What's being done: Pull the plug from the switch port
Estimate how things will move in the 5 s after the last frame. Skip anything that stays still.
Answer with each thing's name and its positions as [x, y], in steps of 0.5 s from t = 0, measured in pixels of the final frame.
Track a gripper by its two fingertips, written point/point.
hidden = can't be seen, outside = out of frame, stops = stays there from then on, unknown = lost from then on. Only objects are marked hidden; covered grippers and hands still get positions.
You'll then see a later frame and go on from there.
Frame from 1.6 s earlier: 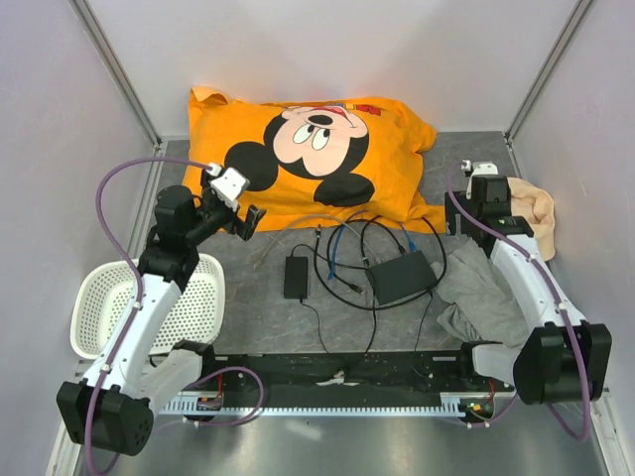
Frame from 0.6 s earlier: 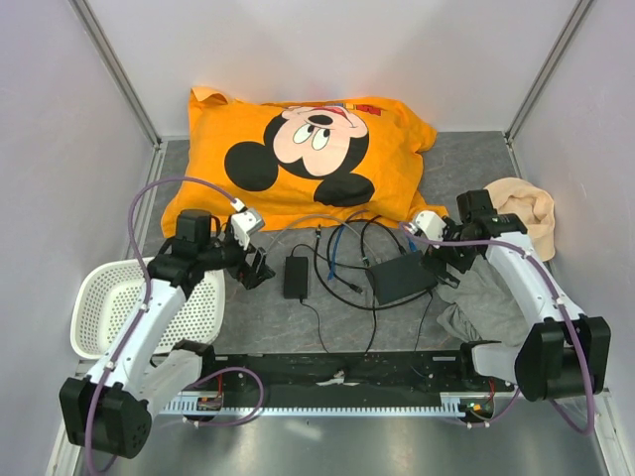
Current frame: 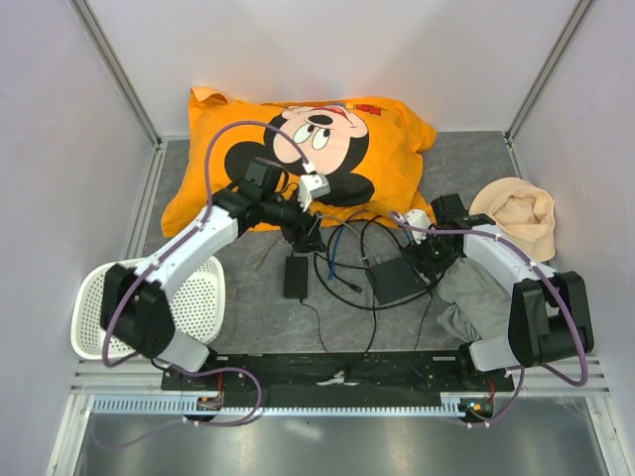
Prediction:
black network switch: [402, 278] [396, 276] [390, 275] [373, 277] [360, 280] [347, 282] [339, 274] [331, 263] [325, 257] [331, 263] [336, 269]
black power adapter: [296, 278] [296, 278] [296, 278] [282, 287] [266, 298] [249, 309] stops
blue ethernet cable: [363, 236] [358, 238] [353, 240] [333, 243] [314, 248] [296, 252] [288, 250] [281, 247] [278, 246] [279, 248] [281, 251]
black ethernet cable: [378, 264] [375, 264] [372, 264] [353, 267] [335, 271] [317, 275] [311, 270] [304, 262] [302, 257] [304, 262] [307, 267]
gray ethernet cable: [316, 234] [309, 236] [303, 238] [287, 246] [275, 253] [263, 261] [259, 258] [254, 254] [252, 252] [255, 254] [258, 257]
thin black cable: [352, 283] [351, 283] [350, 283] [341, 285] [330, 288] [319, 290] [313, 288] [307, 284] [305, 283] [307, 284] [310, 286]
thin black power lead with plug: [369, 337] [369, 337] [368, 336] [362, 337] [355, 339] [348, 340] [349, 333] [352, 324] [353, 319] [355, 322] [357, 325]
robot's left gripper: [316, 229]/[325, 247] [342, 229]/[352, 241] [335, 254]/[342, 263] [298, 251]/[307, 259] [302, 255]/[311, 263] [312, 271]/[321, 281] [306, 288]/[316, 297] [307, 289]/[315, 299] [302, 248]/[312, 257] [298, 259]/[309, 264] [311, 276]/[323, 278]
robot's right gripper: [417, 281]/[434, 265] [413, 273]/[433, 261] [399, 259]/[411, 251] [349, 265]/[358, 251] [373, 259]/[386, 237] [385, 288]/[394, 268] [369, 279]/[378, 260] [354, 249]/[365, 232] [399, 249]/[412, 234] [440, 276]/[443, 273] [393, 264]/[395, 262]

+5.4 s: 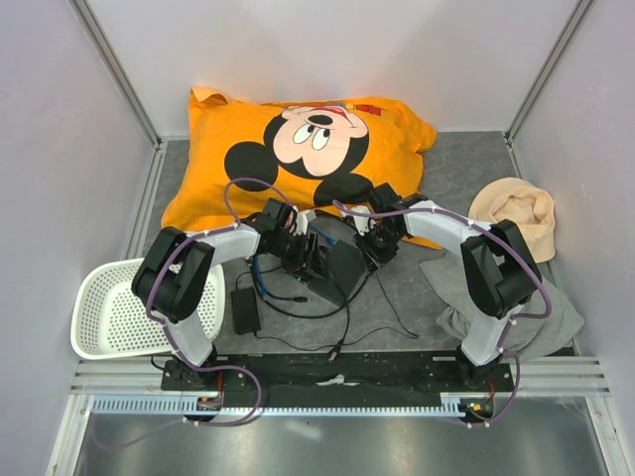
black network switch: [338, 271] [331, 266] [334, 254] [332, 249] [330, 250] [330, 253] [328, 272] [325, 283] stops
black power adapter: [245, 310] [243, 316] [244, 333] stops
blue ethernet cable: [282, 252] [274, 258] [262, 263] [262, 262] [262, 262] [262, 263] [263, 268] stops
black ethernet cable: [308, 269] [301, 270] [298, 268] [297, 267] [297, 267] [297, 268] [296, 278] stops
thin black power lead with plug: [357, 326] [355, 317] [349, 305] [348, 302] [348, 302] [349, 305] [352, 318] [354, 325] stops
robot's left gripper: [313, 277]/[326, 276] [311, 278]/[325, 275] [317, 276]/[332, 275] [310, 260]/[323, 263] [287, 242]/[301, 245] [280, 232]/[294, 238] [281, 232]/[294, 239] [283, 234]/[296, 241] [289, 240]/[301, 246] stops
robot's right gripper: [368, 273]/[370, 271] [358, 264]/[360, 263] [348, 245]/[352, 243] [348, 232]/[354, 226] [340, 233]/[346, 225] [318, 229]/[327, 217] [325, 245]/[333, 234] [323, 264]/[331, 252] [348, 248]/[361, 238] [346, 251]/[356, 244] [346, 246]/[346, 246]

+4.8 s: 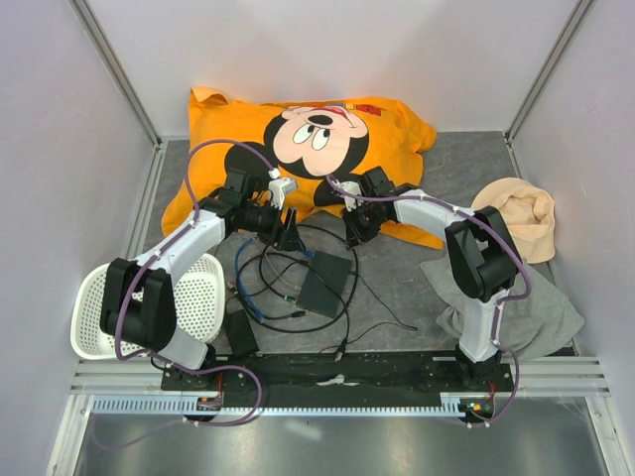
black ethernet cable: [296, 281] [289, 278] [286, 276] stops
robot's left gripper: [293, 241]/[305, 248] [292, 241]/[304, 248] [292, 242]/[304, 250] [323, 257]/[328, 272] [348, 262]/[348, 262] [347, 264]/[347, 264] [343, 272]/[343, 272] [342, 278]/[342, 278] [335, 274]/[335, 274] stops
robot's right gripper: [348, 246]/[348, 246] [324, 227]/[324, 227] [295, 235]/[295, 235] [309, 209]/[321, 203] [355, 222]/[371, 218] [371, 233]/[388, 232] [374, 268]/[384, 262] [362, 275]/[367, 261] [351, 281]/[353, 270] [349, 274]/[351, 265] [350, 272]/[350, 272]

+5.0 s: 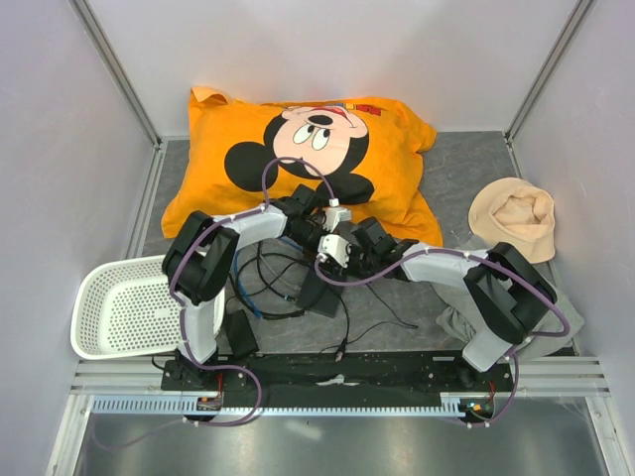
blue ethernet cable: [261, 270] [259, 267] [260, 265] [261, 265] [262, 264] [269, 257] [272, 252] [275, 247] stops
black ethernet cable: [284, 272] [283, 270] [284, 268] [284, 268] [285, 267] [286, 264] [284, 259] stops
gray ethernet cable: [251, 263] [251, 262] [253, 260] [253, 259] [253, 258] [255, 254] [255, 250] stops
thin black power lead with plug: [354, 326] [353, 323] [353, 321] [353, 320] [353, 320] [355, 322] [355, 322] [357, 327] [359, 332] [361, 311] [352, 302]
robot's left gripper: [336, 274]/[336, 274] [337, 274]/[337, 274] [339, 274]/[339, 274] [338, 274]/[338, 274] [335, 269]/[335, 269] [335, 263]/[335, 263] [335, 262]/[335, 262] [334, 265]/[334, 265] [334, 265]/[334, 265] [335, 264]/[335, 264] [321, 247]/[321, 247]
robot's right gripper: [350, 272]/[350, 272] [348, 269]/[348, 269] [351, 261]/[351, 261] [351, 262]/[351, 262] [352, 259]/[352, 259] [360, 261]/[360, 261] [360, 260]/[360, 260] [361, 272]/[361, 272] [372, 276]/[372, 276] [421, 228]/[421, 228] [409, 212]/[424, 200]

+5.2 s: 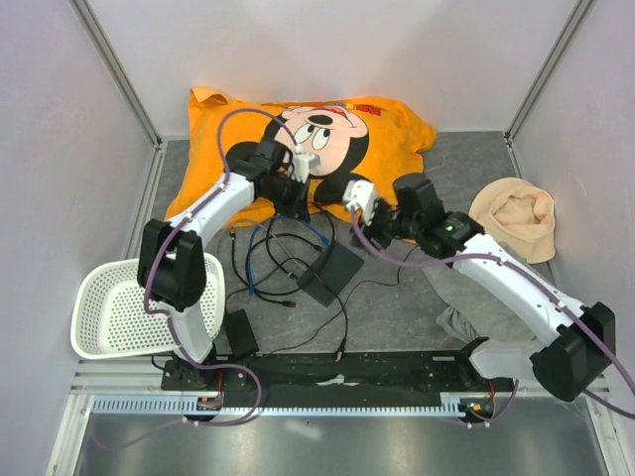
black network switch: [330, 274] [330, 274] [330, 274] [330, 274] [332, 280] [350, 294] [352, 294] [352, 294] [351, 294] [350, 273] [350, 265]
blue ethernet cable: [276, 246] [276, 246] [276, 246] [276, 246] [277, 251] [286, 267] [288, 266] [288, 266] [288, 266] [267, 279] [268, 281]
black ethernet cable: [283, 257] [283, 257] [283, 257] [283, 257] [285, 260] [298, 274] [301, 275] [301, 275] [301, 275] [295, 285] [296, 285]
gray ethernet cable: [254, 246] [254, 246] [254, 246] [254, 246] [256, 250] [267, 263] [269, 263] [269, 263] [269, 263] [273, 273] [274, 269]
thin black cable: [304, 291] [304, 291] [304, 291] [307, 301] [308, 304] [309, 306] [308, 300] [308, 300] [308, 300] [307, 295] [307, 294]
robot's left gripper: [310, 221]/[310, 221] [291, 224]/[291, 224] [298, 252]/[298, 252] [300, 273]/[300, 273] [303, 282]/[303, 282] [323, 293]/[323, 293] [321, 280]/[321, 280] [326, 280]/[326, 280] [327, 283]/[327, 283] [329, 278]/[329, 278] [327, 264]/[327, 264]
robot's right gripper: [351, 241]/[359, 220] [326, 273]/[332, 258] [330, 255]/[340, 242] [366, 258]/[369, 255] [366, 262]/[369, 260] [365, 262]/[368, 259] [384, 255]/[385, 254] [386, 271]/[386, 271] [383, 285]/[383, 285] [363, 253]/[363, 253] [362, 237]/[362, 237]

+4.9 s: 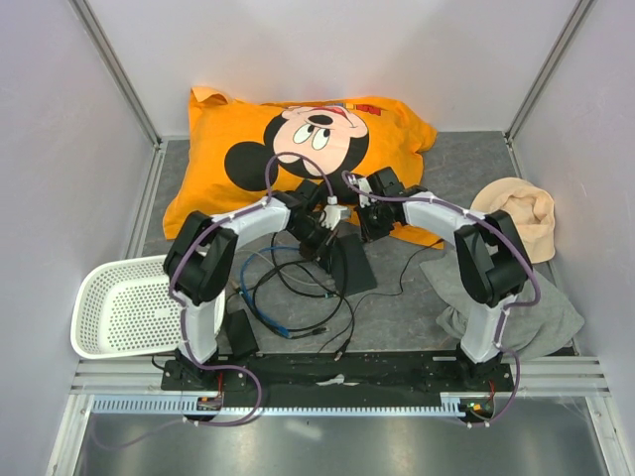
robot's left gripper: [329, 271]/[329, 271] [312, 237]/[318, 239] [313, 240]/[321, 242] [317, 243]/[323, 245] [318, 244]/[323, 246] [318, 247]/[323, 249] [320, 248]/[322, 249] [320, 248]/[322, 249] [319, 244]/[321, 245] [317, 253]/[318, 253] [305, 222]/[305, 222]
robot's right gripper: [362, 241]/[362, 241] [351, 230]/[351, 229] [351, 248]/[351, 248] [349, 246]/[349, 246] stops

